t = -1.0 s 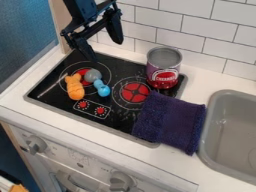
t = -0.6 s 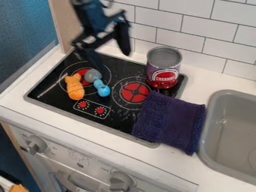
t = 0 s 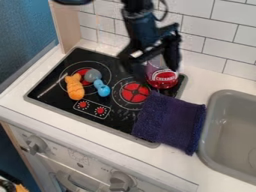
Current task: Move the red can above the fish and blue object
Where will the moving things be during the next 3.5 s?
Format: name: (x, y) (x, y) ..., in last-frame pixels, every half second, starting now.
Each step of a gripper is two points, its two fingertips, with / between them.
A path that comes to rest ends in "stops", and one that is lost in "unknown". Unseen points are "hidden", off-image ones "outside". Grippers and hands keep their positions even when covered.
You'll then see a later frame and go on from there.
red and purple cherry can: (164, 67) (164, 67) (164, 67) (161, 67) (147, 61) (124, 58) (95, 55) (81, 54)
black robot gripper: (143, 83)/(175, 71) (175, 90)/(199, 76) (186, 90)/(207, 75) (177, 88)/(196, 71) (159, 79)/(175, 62) (137, 76)/(151, 59) (109, 69)/(120, 53) (95, 67)/(107, 50)

